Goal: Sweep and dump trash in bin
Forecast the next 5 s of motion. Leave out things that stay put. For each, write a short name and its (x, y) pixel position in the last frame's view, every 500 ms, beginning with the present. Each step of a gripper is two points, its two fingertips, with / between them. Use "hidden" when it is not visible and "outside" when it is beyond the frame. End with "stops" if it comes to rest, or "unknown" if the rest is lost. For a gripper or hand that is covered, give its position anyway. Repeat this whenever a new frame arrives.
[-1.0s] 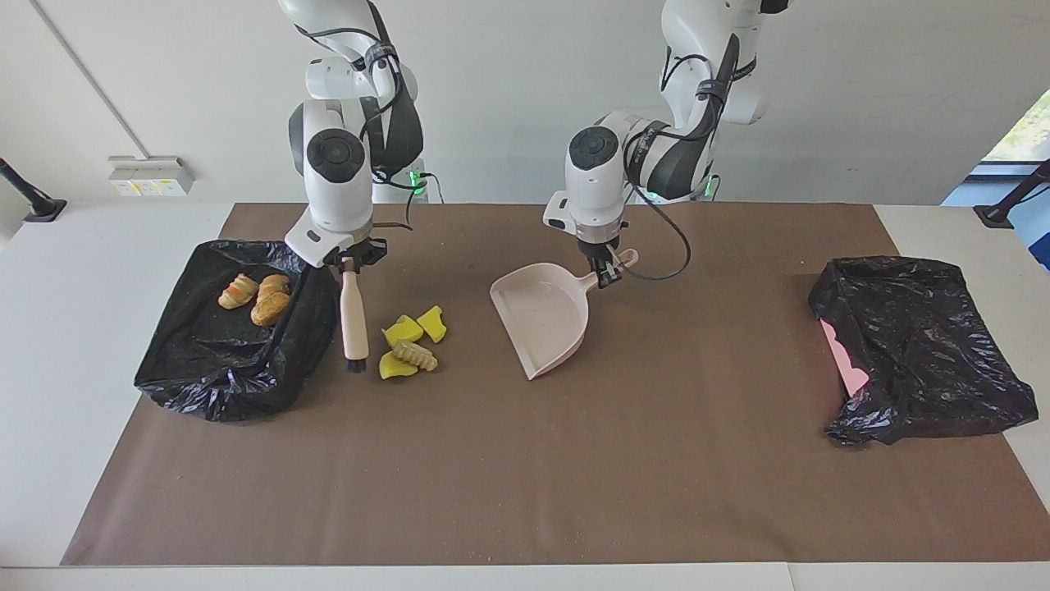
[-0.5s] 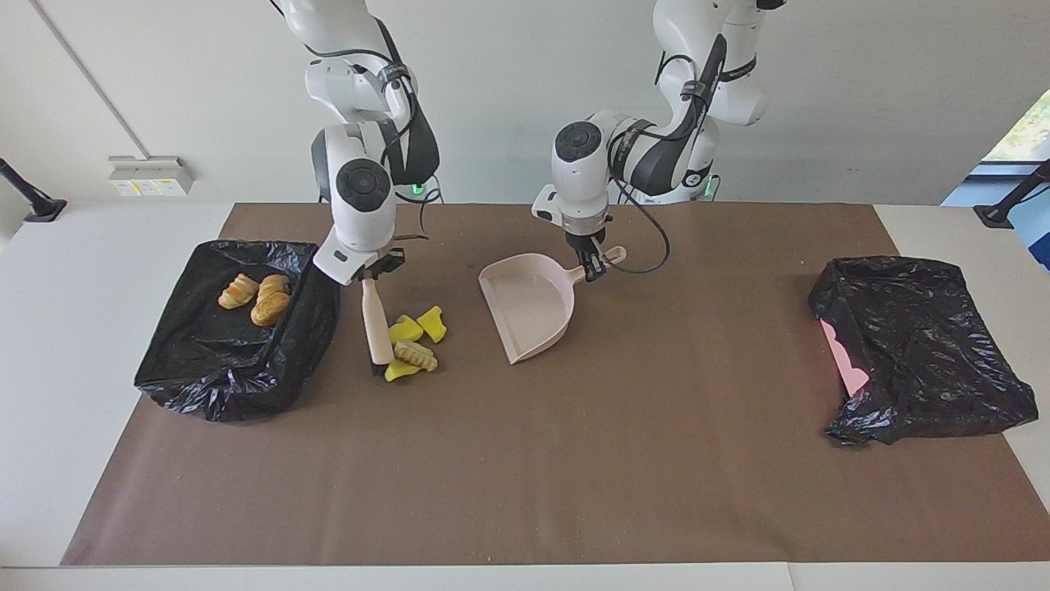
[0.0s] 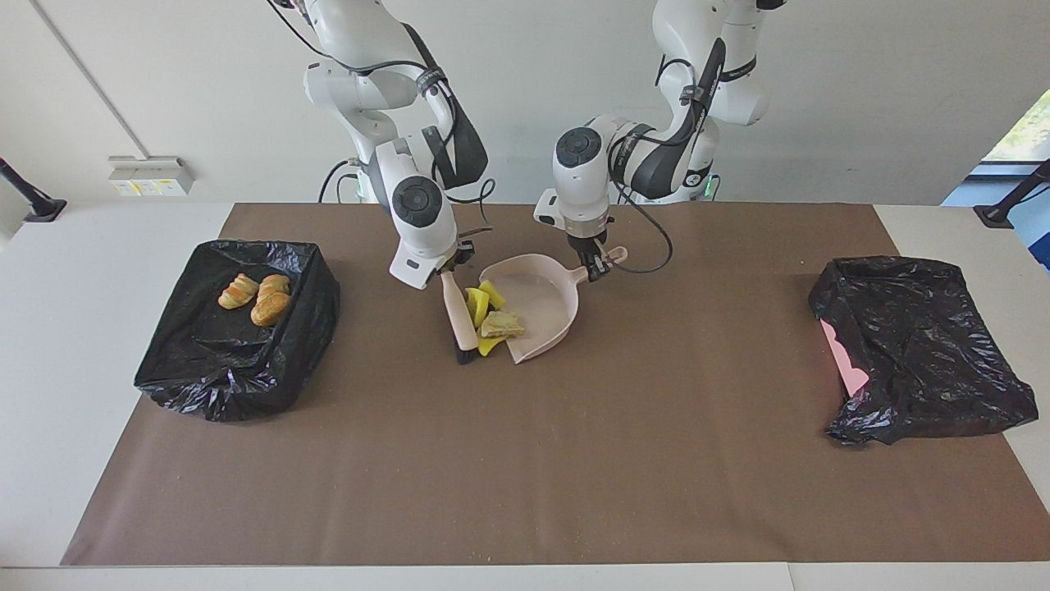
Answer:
wooden-handled brush: (458, 314) (500, 299) (465, 273) (490, 254) (515, 247) (528, 254) stops
pink dustpan: (533, 302) (535, 302) (548, 310) (654, 296) (777, 284) (905, 276) (964, 287) (986, 293) (999, 273) (955, 277) (873, 303)
small yellow sponge piece: (492, 295) (523, 278) (538, 284) (634, 269) (747, 258) (866, 254) (923, 268) (927, 282) (917, 290) stops
small yellow sponge piece: (477, 304) (526, 296) (541, 302) (639, 287) (757, 276) (883, 270) (934, 284) (927, 304) (920, 313) stops
yellow and green sponge piece: (491, 341) (525, 330) (539, 338) (651, 326) (784, 314) (921, 304) (969, 319) (958, 347) (952, 358) (955, 363) (955, 368)
tan bread piece: (502, 325) (547, 323) (562, 333) (675, 320) (809, 307) (946, 296) (997, 311) (971, 325) (955, 332) (961, 336) (965, 338)
robot's left gripper: (587, 269)/(593, 280) (587, 271)/(593, 281) (605, 279)/(611, 290) (685, 264)/(693, 276) (842, 247)/(854, 259) (967, 228)/(984, 238) outside outside outside outside (916, 232)/(935, 240)
robot's right gripper: (438, 271)/(449, 268) (484, 254)/(495, 251) (457, 227)/(469, 225) (479, 193)/(491, 193) (522, 212)/(533, 212) (525, 222)/(535, 222) (522, 225)/(532, 225) (511, 231)/(537, 230) (483, 264)/(528, 264) (451, 259)/(502, 262) (371, 206)/(429, 212)

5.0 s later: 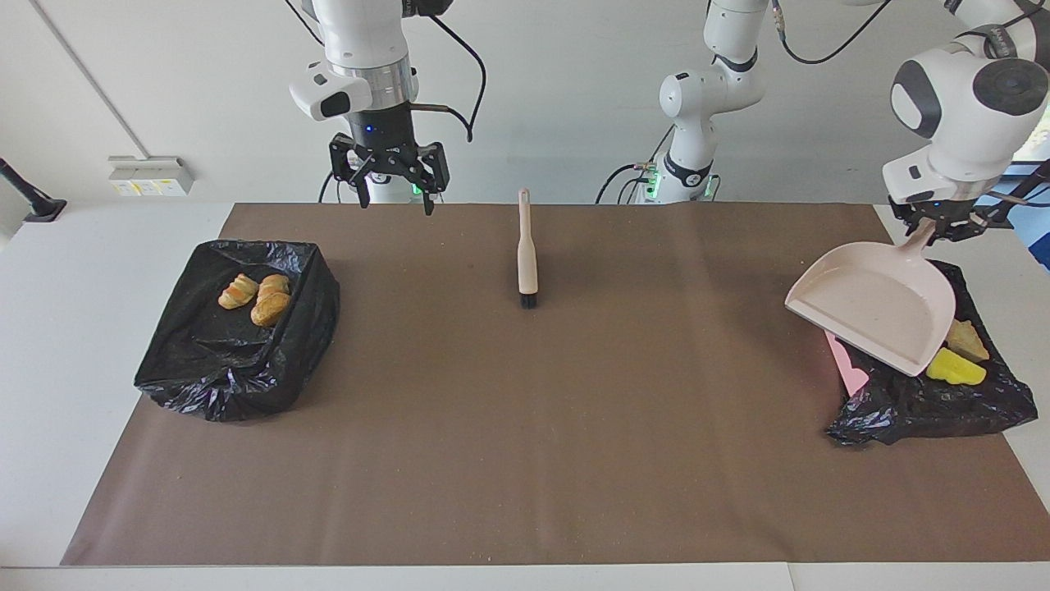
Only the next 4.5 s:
pink dustpan: (876, 302) (746, 330) (618, 365) (555, 404) (535, 419) stops
robot's left gripper: (920, 231)/(939, 239) (760, 260)/(777, 265) (617, 293)/(633, 294) (550, 334)/(566, 336) (529, 356)/(545, 357) (519, 353)/(549, 355) (546, 326)/(594, 327) (664, 263)/(716, 263) (777, 201)/(834, 205) (826, 158)/(888, 162)
robot's right gripper: (372, 206)/(430, 213) (287, 168)/(344, 176) (222, 154)/(279, 159) (220, 175)/(276, 179) (224, 176)/(280, 180) (221, 182)/(279, 186) (217, 184)/(275, 188) (222, 182)/(279, 186) stops

